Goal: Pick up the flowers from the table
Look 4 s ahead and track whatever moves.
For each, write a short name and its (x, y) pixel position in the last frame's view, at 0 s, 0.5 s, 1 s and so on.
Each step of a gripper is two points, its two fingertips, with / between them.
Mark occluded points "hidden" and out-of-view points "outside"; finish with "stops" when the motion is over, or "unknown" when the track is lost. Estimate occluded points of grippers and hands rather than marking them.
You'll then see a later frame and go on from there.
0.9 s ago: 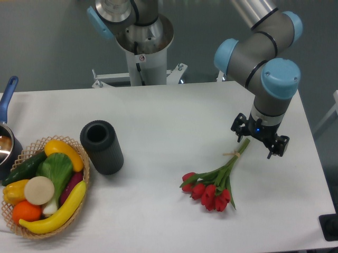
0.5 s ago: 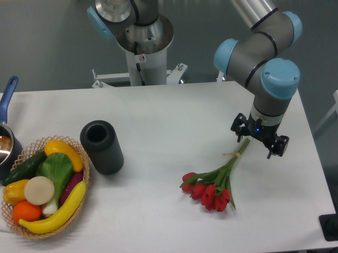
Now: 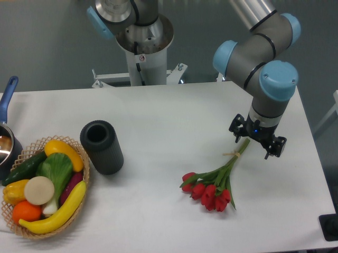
red tulip bouquet: (214, 182) (214, 182) (214, 182) (214, 182) (214, 182) (217, 183) (221, 185) (231, 184) (243, 181)
gripper: (266, 156)/(239, 141) (261, 160)/(235, 146) (253, 169)/(228, 154) (244, 168)/(220, 154) (241, 175)/(222, 163) (239, 171)/(227, 164) (236, 169)/(232, 167) (244, 165)/(241, 164) (257, 157)/(255, 157)

